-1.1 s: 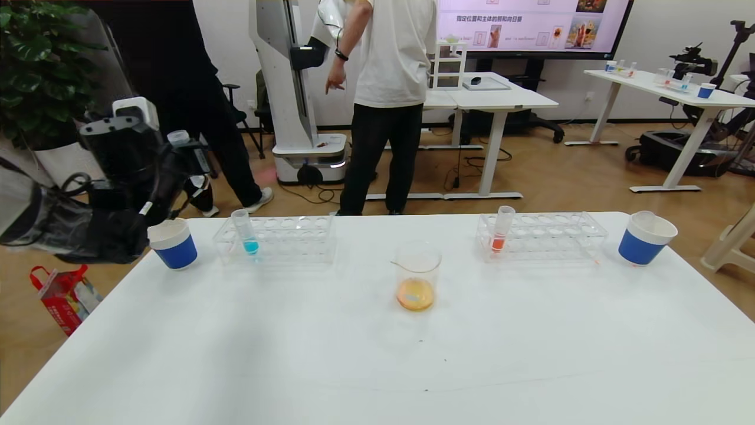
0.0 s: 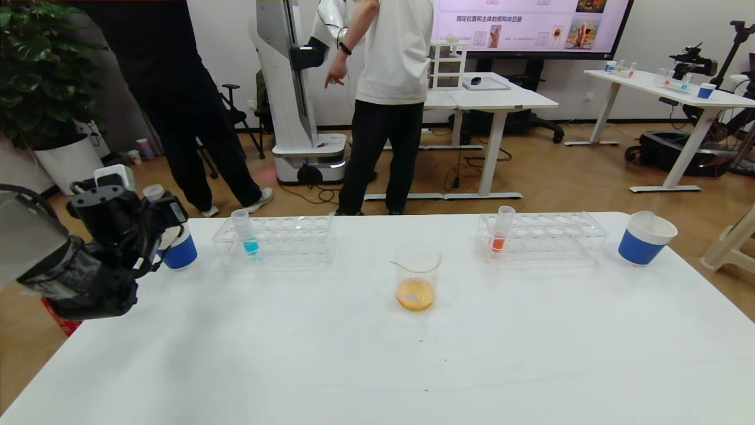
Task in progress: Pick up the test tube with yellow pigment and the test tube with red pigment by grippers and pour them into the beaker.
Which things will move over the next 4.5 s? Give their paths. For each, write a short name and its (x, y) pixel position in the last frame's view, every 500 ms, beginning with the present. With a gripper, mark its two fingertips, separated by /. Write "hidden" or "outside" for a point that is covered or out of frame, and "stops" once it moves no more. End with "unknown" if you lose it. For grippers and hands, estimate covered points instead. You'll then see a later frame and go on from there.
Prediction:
clear empty test tube: (164, 216) (164, 231) (167, 232) (177, 237) hidden (177, 237) stops
robot's left gripper: (152, 197)/(167, 194) (154, 215)/(168, 211) (138, 215)/(178, 204) (144, 198)/(196, 186) (215, 154)/(264, 148) (198, 120)/(256, 116) (89, 110)/(173, 106) outside outside outside

